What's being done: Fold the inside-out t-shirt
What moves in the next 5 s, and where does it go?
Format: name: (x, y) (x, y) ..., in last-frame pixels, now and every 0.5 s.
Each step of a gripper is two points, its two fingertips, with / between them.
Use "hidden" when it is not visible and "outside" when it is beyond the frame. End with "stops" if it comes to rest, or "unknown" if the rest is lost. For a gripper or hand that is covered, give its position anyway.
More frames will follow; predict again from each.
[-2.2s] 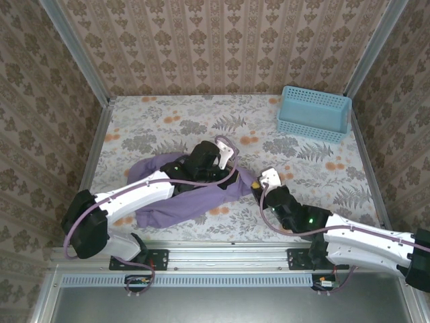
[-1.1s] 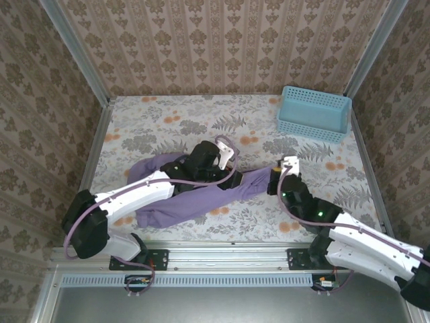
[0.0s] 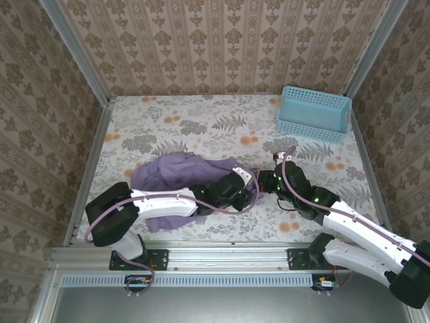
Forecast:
robot's left gripper: (244, 189)/(251, 194) (248, 191)/(255, 196) (254, 192)/(260, 196) (257, 190)/(265, 195) (255, 190)/(262, 193) (248, 195)/(254, 198) (249, 193)/(256, 197) (249, 193)/(249, 194) (241, 192)/(241, 192) (231, 183)/(232, 183) (240, 186)/(240, 186)
robot's right gripper: (260, 173)/(260, 173) (263, 174)/(264, 174) (266, 170)/(267, 171) (270, 172)/(271, 172) (270, 173)/(271, 173) (268, 170)/(268, 171) (268, 170)/(269, 171) (270, 170)/(270, 170) (270, 174)/(270, 174) (273, 175)/(274, 176) (279, 176)/(280, 177)

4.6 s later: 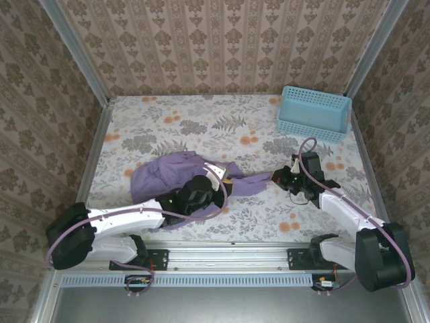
purple t-shirt: (184, 187) (185, 187) (197, 186) (205, 184) (204, 182) (203, 181) (202, 181) (198, 179) (201, 177) (210, 179) (206, 178)
robot's left gripper: (231, 182)/(231, 183) (250, 186)/(251, 187) (226, 173)/(241, 183) (169, 170)/(187, 169) (152, 134)/(153, 134) (215, 172)/(224, 175) (189, 164)/(210, 164) (206, 168)/(207, 168) (176, 138)/(177, 138) (183, 192)/(183, 192) (169, 174)/(186, 173)
robot's right gripper: (273, 177)/(273, 177) (284, 172)/(285, 172) (299, 162)/(299, 162) (298, 172)/(298, 172) (262, 160)/(263, 161) (260, 159)/(271, 164) (244, 170)/(259, 173) (242, 170)/(244, 171) (251, 140)/(251, 141) (259, 182)/(259, 182) (243, 151)/(244, 151)

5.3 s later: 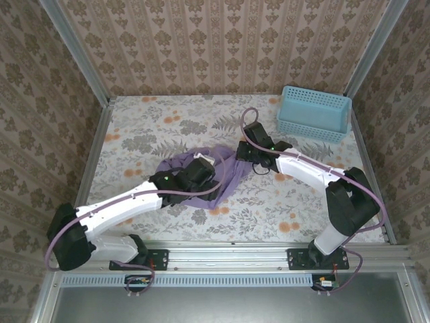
robot's left gripper: (196, 178)/(214, 185) (202, 180)/(208, 181) (207, 169)/(211, 170) (210, 181)/(217, 184) (213, 173)/(213, 173) (213, 168)/(213, 168) (205, 167)/(206, 167) (191, 178)/(203, 180) (209, 189)/(219, 191) (209, 197)/(210, 197) (217, 191)/(227, 194)
robot's right gripper: (242, 151)/(243, 151) (241, 148)/(241, 148) (241, 165)/(249, 165) (242, 165)/(255, 166) (225, 185)/(231, 185) (214, 181)/(222, 180) (217, 174)/(218, 174) (228, 173)/(228, 173) (224, 176)/(225, 176) (241, 167)/(241, 167) (237, 177)/(237, 177)

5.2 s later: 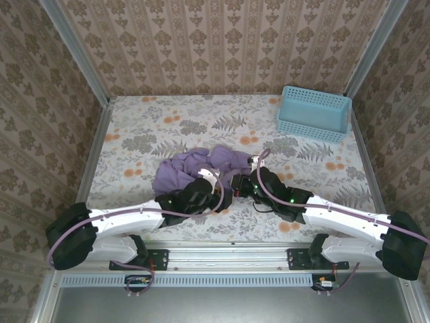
robot's left gripper: (220, 190)/(231, 194) (217, 193)/(222, 194) (218, 194)/(226, 196) (220, 188)/(227, 190) (229, 189)/(229, 189) (222, 185)/(223, 186) (220, 184)/(220, 184) (221, 185)/(221, 185) (219, 184)/(219, 184) (211, 183)/(215, 184) (203, 186)/(212, 189)
robot's right gripper: (233, 178)/(233, 178) (235, 179)/(235, 179) (245, 178)/(245, 178) (235, 184)/(236, 184) (237, 188)/(238, 187) (254, 178)/(254, 178) (239, 188)/(249, 185) (228, 195)/(237, 190) (226, 191)/(227, 191) (226, 181)/(227, 180) (235, 190)/(240, 188)

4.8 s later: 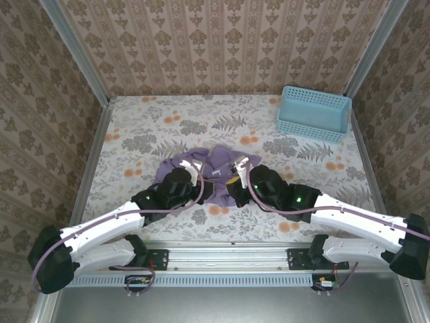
robot's left gripper: (206, 181)/(212, 184) (208, 200)/(218, 202) (215, 203)/(224, 205) (220, 201)/(224, 201) (223, 198)/(223, 198) (216, 187)/(216, 187) (213, 187)/(213, 187) (217, 191)/(217, 191) (211, 189)/(211, 190) (207, 189)/(207, 189) (207, 182)/(207, 182)
robot's right gripper: (227, 183)/(228, 182) (240, 201)/(247, 200) (236, 192)/(243, 193) (233, 196)/(241, 197) (232, 196)/(233, 196) (242, 205)/(242, 205) (232, 202)/(245, 198) (222, 197)/(233, 192) (229, 184)/(230, 184) (226, 176)/(226, 176) (228, 182)/(235, 180)

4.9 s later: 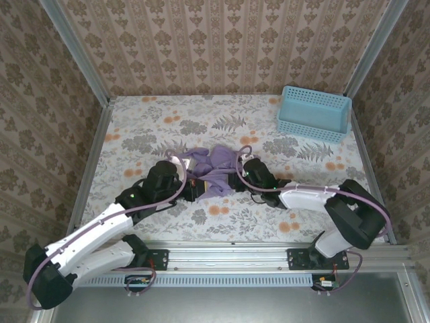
robot's left gripper: (206, 184)/(206, 184) (208, 180)/(209, 180) (198, 175)/(198, 175) (188, 184)/(192, 184) (206, 191)/(215, 196) (205, 186)/(215, 189) (204, 186)/(215, 189) (197, 188)/(208, 189) (201, 190)/(212, 192) stops
robot's right gripper: (229, 177)/(234, 176) (218, 192)/(228, 187) (228, 186)/(229, 186) (226, 189)/(227, 189) (226, 196)/(226, 196) (239, 204)/(245, 202) (232, 201)/(239, 199) (229, 203)/(236, 202) (232, 193)/(235, 192) (233, 187)/(234, 187) (230, 193)/(240, 192)

